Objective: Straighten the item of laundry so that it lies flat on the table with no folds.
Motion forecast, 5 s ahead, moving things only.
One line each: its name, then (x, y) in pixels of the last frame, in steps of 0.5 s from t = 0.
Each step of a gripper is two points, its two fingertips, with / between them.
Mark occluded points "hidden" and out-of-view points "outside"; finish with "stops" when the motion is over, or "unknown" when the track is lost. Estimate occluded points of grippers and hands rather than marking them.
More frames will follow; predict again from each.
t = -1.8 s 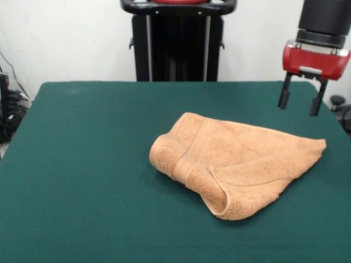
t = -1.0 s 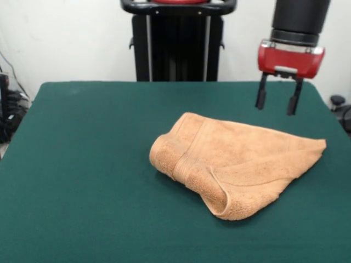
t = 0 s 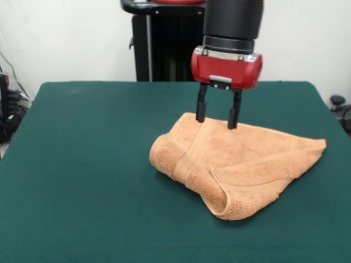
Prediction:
gripper: (229, 129)/(206, 123) (261, 127)/(235, 122) (255, 136)/(230, 130) (249, 135)/(225, 129) (233, 142)/(210, 135) (198, 150)/(181, 139) (188, 153)/(174, 140) (191, 157)/(178, 143) (201, 165)/(187, 151) (202, 173)/(187, 158) (201, 176)/(186, 161)

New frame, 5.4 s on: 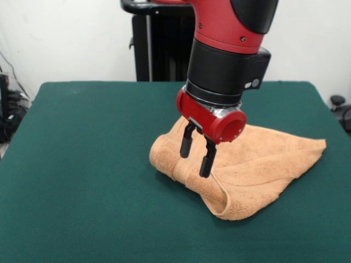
gripper: (201, 176)/(187, 161) (204, 176)/(189, 161) (224, 175)/(208, 161) (236, 177)/(220, 162) (215, 177)/(200, 162) (197, 168)/(184, 153) (201, 162)/(187, 147) (205, 163)/(190, 149) (213, 169)/(198, 155) (223, 174)/(207, 160) (218, 178)/(203, 164)

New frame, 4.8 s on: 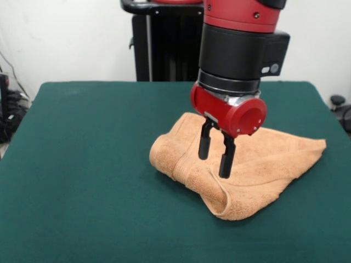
gripper: (221, 177)/(206, 162) (209, 184)/(195, 169) (210, 194)/(196, 179) (211, 193)/(198, 179) (212, 183)/(200, 169) (205, 180)/(195, 167) (214, 185)/(202, 172) (219, 185)/(207, 172) (218, 177)/(207, 164) (218, 170)/(207, 157) (222, 171)/(211, 159)

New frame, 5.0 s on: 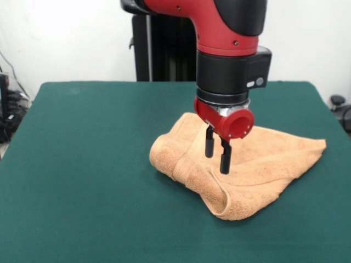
gripper: (221, 171)/(210, 158) (229, 182)/(218, 170) (234, 188)/(222, 176) (227, 187)/(216, 174) (216, 176)/(206, 164) (217, 173)/(208, 161) (215, 179)/(206, 168) (216, 186)/(207, 174) (216, 186)/(206, 175) (216, 180)/(216, 180) (220, 180)/(220, 180)

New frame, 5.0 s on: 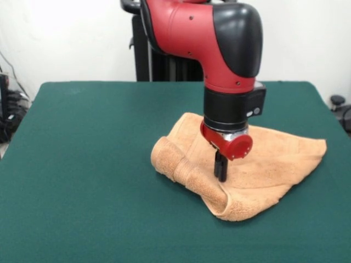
orange towel: (233, 163) (235, 164) (236, 164) (235, 164) (229, 162) (232, 164) (234, 164) (238, 166) (243, 169) (247, 172) (247, 173)
gripper: (220, 180)/(220, 180) (233, 175)/(233, 175) (247, 167)/(247, 167) (246, 167)/(246, 167) (232, 174)/(232, 174) (229, 200)/(229, 200) (259, 213)/(244, 195) (294, 211)/(277, 192) (311, 213)/(294, 193) (338, 238)/(315, 215) (331, 244)/(305, 218)

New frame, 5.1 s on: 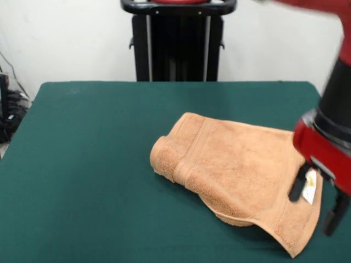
gripper: (325, 235)/(300, 209) (241, 153)/(224, 132) (167, 127)/(157, 108) (185, 147)/(172, 128) (200, 166)/(186, 147) (195, 181)/(181, 162) (173, 184)/(162, 164) (188, 185)/(177, 165) (201, 185)/(196, 165) (183, 178)/(179, 158) (138, 177)/(139, 158)

